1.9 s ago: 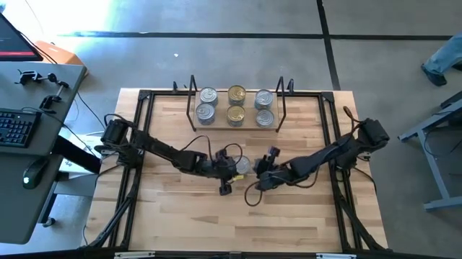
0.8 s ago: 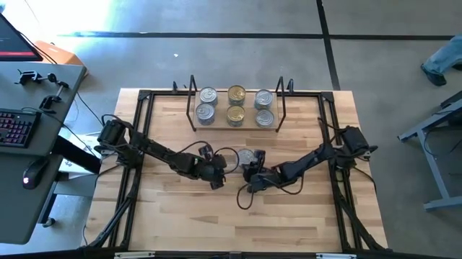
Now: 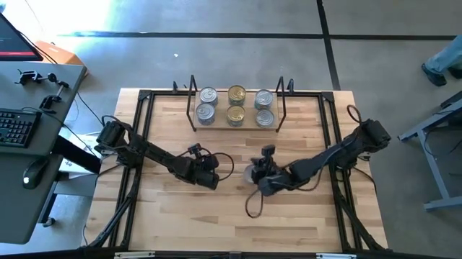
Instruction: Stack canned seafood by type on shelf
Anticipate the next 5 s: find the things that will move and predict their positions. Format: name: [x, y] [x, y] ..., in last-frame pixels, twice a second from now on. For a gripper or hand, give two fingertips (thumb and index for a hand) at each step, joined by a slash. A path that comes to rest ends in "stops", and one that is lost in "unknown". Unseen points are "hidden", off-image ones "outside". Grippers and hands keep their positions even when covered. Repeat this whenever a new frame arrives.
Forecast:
silver seafood can: [253, 174] [255, 173] [255, 175] [253, 174] [251, 172] [246, 168] [249, 151] [256, 131] [261, 118] [264, 116] [265, 116]
passerby's left hand: outside outside outside outside outside outside [413, 24]/[405, 27] [394, 27]/[386, 31] [375, 31]/[367, 34] outside outside
passerby's right hand: outside outside outside outside outside outside outside outside [417, 67]/[420, 74] [365, 64]/[367, 71] [333, 69]/[336, 76]
robot's left gripper: [211, 158]/[211, 158] [215, 161]/[215, 161] [226, 168]/[226, 168] [229, 168]/[229, 168] [230, 168]/[230, 168] [219, 167]/[219, 167] [215, 166]/[215, 166] stops
robot's right gripper: [252, 160]/[252, 160] [256, 173]/[256, 170] [253, 186]/[253, 177] [257, 185]/[256, 180] [254, 181]/[254, 180] [248, 177]/[248, 177] [246, 163]/[246, 163] [254, 133]/[254, 133] [259, 124]/[259, 124] [264, 122]/[264, 122] [263, 123]/[264, 119]

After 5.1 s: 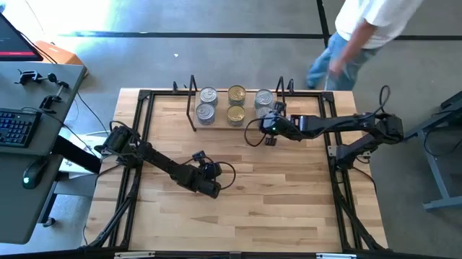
passerby's right hand: [329, 70]/[333, 78] outside [350, 34]/[352, 40] [320, 9]/[326, 12] [279, 6]/[284, 10] outside outside outside outside outside outside
operator's hand: outside outside outside outside outside outside outside outside outside [9, 232]/[1, 230] [19, 208]/[14, 200]
robot's left gripper: [216, 165]/[216, 165] [223, 170]/[223, 170] [203, 145]/[203, 145] [180, 132]/[180, 132] [179, 139]/[179, 139] [182, 150]/[182, 150] stops
robot's right gripper: [263, 122]/[265, 117] [267, 141]/[267, 135] [292, 143]/[292, 143] [294, 146]/[294, 146] [290, 145]/[290, 145] [289, 152]/[289, 152] [289, 144]/[289, 144] stops

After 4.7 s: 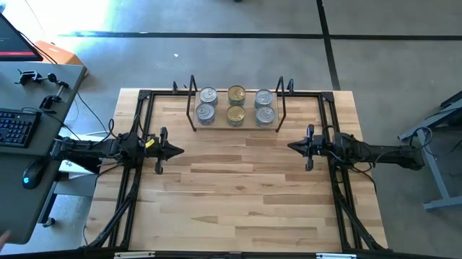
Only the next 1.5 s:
operator's hand: [9, 232]/[1, 230] [25, 192]/[23, 179] [32, 176]/[32, 159] [32, 176]/[32, 160]

